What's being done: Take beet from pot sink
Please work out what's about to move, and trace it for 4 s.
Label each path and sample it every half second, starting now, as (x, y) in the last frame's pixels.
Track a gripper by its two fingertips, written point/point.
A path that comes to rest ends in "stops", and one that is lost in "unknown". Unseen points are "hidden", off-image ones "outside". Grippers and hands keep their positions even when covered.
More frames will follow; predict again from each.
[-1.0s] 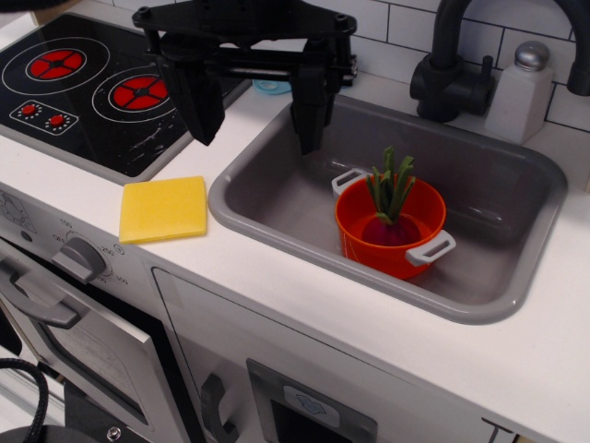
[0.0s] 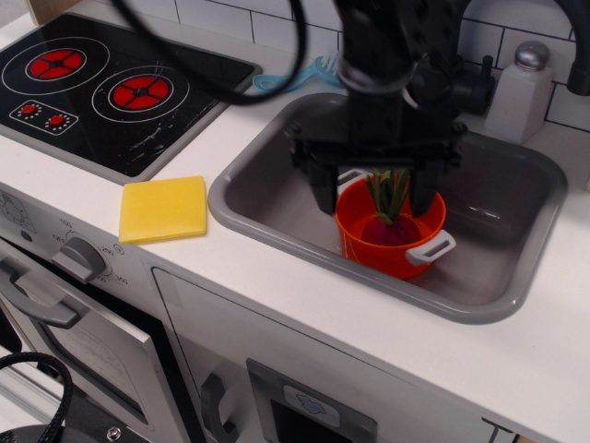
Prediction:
purple beet with green leaves: (390, 212) (390, 212) (390, 212) (390, 213) (388, 214) (393, 173) (430, 134) (486, 180) (499, 206)
black robot gripper: (328, 212)/(419, 215) (347, 197)/(429, 196) (365, 182)/(439, 177) (375, 192)/(417, 191) (385, 190)/(400, 189) (388, 141)/(403, 139) (423, 100)/(440, 99) (484, 154)/(501, 152) (501, 185)/(516, 180)

